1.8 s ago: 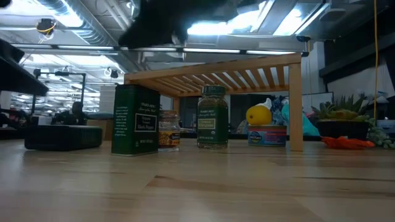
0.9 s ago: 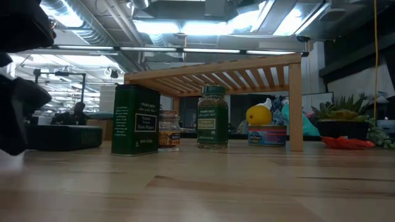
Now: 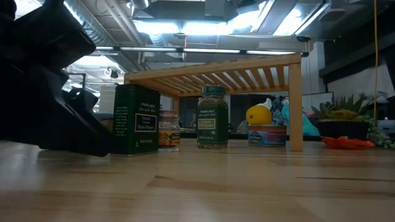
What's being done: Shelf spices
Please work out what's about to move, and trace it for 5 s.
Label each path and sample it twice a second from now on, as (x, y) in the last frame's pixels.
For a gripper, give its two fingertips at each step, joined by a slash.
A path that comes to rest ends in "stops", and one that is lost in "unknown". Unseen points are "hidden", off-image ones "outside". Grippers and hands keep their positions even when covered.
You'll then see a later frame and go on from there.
green black pepper tin: (136, 120) (136, 120) (136, 120) (136, 120) (137, 120) (139, 120) (141, 120) (143, 120) (144, 120) (150, 121) (154, 121)
green black pepper tin: (64, 138) (70, 138) hidden hidden hidden (68, 137) stops
small glass jar with orange label: (166, 131) (166, 131) (166, 131) (166, 131) (166, 131) (167, 131) (167, 131) (167, 131) (167, 131) (169, 131) (175, 131)
robot's left gripper: (119, 149)/(109, 151) (126, 151)/(118, 152) (111, 165)/(103, 166) (102, 169)/(94, 170) (97, 159)/(83, 164) (104, 138)/(103, 142) (106, 156)/(102, 157) (96, 172)/(83, 172) (124, 157)/(123, 153) (140, 152)/(146, 148) (139, 144)/(148, 144)
robot's right gripper: outside outside (338, 42)/(334, 43) (342, 64)/(336, 63) (344, 95)/(338, 93) (347, 96)/(339, 94) (349, 96)/(339, 93) (352, 98)/(341, 95) (352, 96)/(341, 94) (352, 94)/(341, 92) (352, 93)/(341, 92)

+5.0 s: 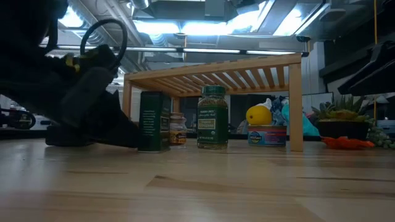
green black pepper tin: (154, 121) (154, 122) (153, 122) (152, 122) (150, 122) (146, 121) hidden hidden hidden (166, 57) (169, 57)
robot's left gripper: (139, 144)/(148, 144) (127, 143)/(136, 143) (140, 124)/(150, 122) (149, 125)/(161, 123) (151, 126)/(162, 126) (143, 127)/(148, 129) (135, 39)/(137, 36) outside (156, 25)/(157, 21) (166, 68)/(166, 65) (170, 68)/(171, 63)
robot's right gripper: (352, 93)/(341, 92) (352, 92)/(341, 91) (352, 91)/(340, 91) (353, 92)/(341, 91) (353, 92)/(341, 92) (353, 90)/(341, 90) (353, 87)/(341, 88) (353, 79)/(340, 81) (353, 79)/(339, 81) (354, 80)/(339, 81) (356, 81)/(341, 82)

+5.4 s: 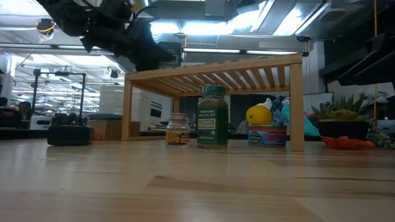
green black pepper tin: (70, 136) (70, 136) (70, 136) (70, 136) (70, 136) (70, 136) (74, 136) (82, 137) (87, 137) (88, 137) (94, 138)
robot's left gripper: (171, 67)/(173, 60) (175, 51)/(177, 42) (149, 27)/(148, 17) (84, 64)/(83, 59) (82, 96)/(82, 96) (74, 123)/(74, 123) (75, 139)/(75, 139) (61, 142)/(61, 142) (62, 137)/(62, 137) (82, 130)/(82, 130) (86, 145)/(86, 145)
robot's right gripper: (357, 82)/(341, 83) (359, 83)/(342, 84) (358, 73)/(342, 78) (350, 49)/(336, 60) (350, 50)/(336, 60) (350, 49)/(336, 60) (329, 62)/(319, 71) (265, 83)/(265, 83) (226, 105)/(226, 105) (181, 100)/(181, 100) (146, 125)/(146, 125)

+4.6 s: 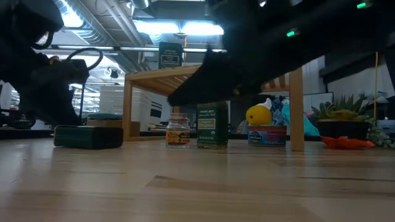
green black pepper tin: (88, 137) (95, 139) (102, 140) (103, 140) (106, 138) (109, 136) (109, 131) (104, 118) (99, 116) (102, 118) (109, 118)
robot's left gripper: (82, 134)/(82, 134) (86, 144)/(86, 144) (92, 127)/(92, 127) (85, 137)/(85, 137) (88, 147)/(88, 147) (99, 135)/(99, 135) (100, 124)/(100, 124) (97, 100)/(97, 100) (98, 94)/(98, 94) (90, 116)/(90, 116) (85, 153)/(85, 153)
robot's right gripper: (171, 101)/(171, 101) (140, 130)/(141, 130) (135, 131)/(136, 131) (134, 132)/(135, 132) (130, 155)/(131, 155) (127, 156)/(127, 156) (127, 158)/(128, 158) (127, 168)/(127, 169) (126, 170)/(126, 170) (120, 148)/(121, 148) (104, 115)/(104, 115)

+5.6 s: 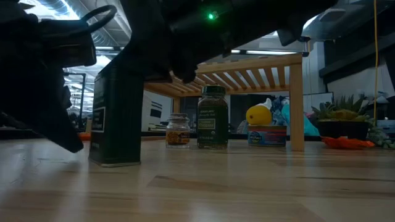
robot's left gripper: (82, 148)/(82, 148) (90, 131)/(90, 131) (93, 80)/(93, 80) (44, 32)/(44, 32) outside (52, 131)/(37, 133) (79, 148)/(65, 156) (87, 136)/(66, 144) (101, 134)/(80, 139) (110, 134)/(89, 138) (113, 133)/(88, 136)
robot's right gripper: (102, 80)/(103, 80) (102, 72)/(102, 72) (109, 39)/(109, 40) (200, 2)/(200, 2) outside outside outside outside stops

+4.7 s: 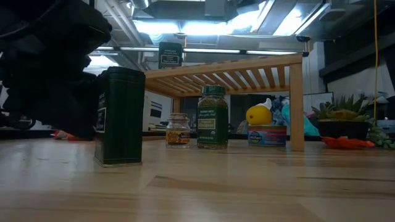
green black pepper tin: (120, 117) (117, 116) (116, 116) (115, 115) (115, 115) (115, 115) (114, 115) (110, 115) (113, 105) (143, 57) (174, 9)
robot's left gripper: (114, 134)/(93, 138) (102, 135)/(72, 138) (90, 149)/(62, 153) (103, 146)/(80, 146) (92, 148)/(68, 147) (102, 154)/(76, 152) (104, 135)/(62, 134) (122, 111)/(79, 103) (110, 110)/(77, 103) (128, 106)/(114, 105) (165, 4)/outside

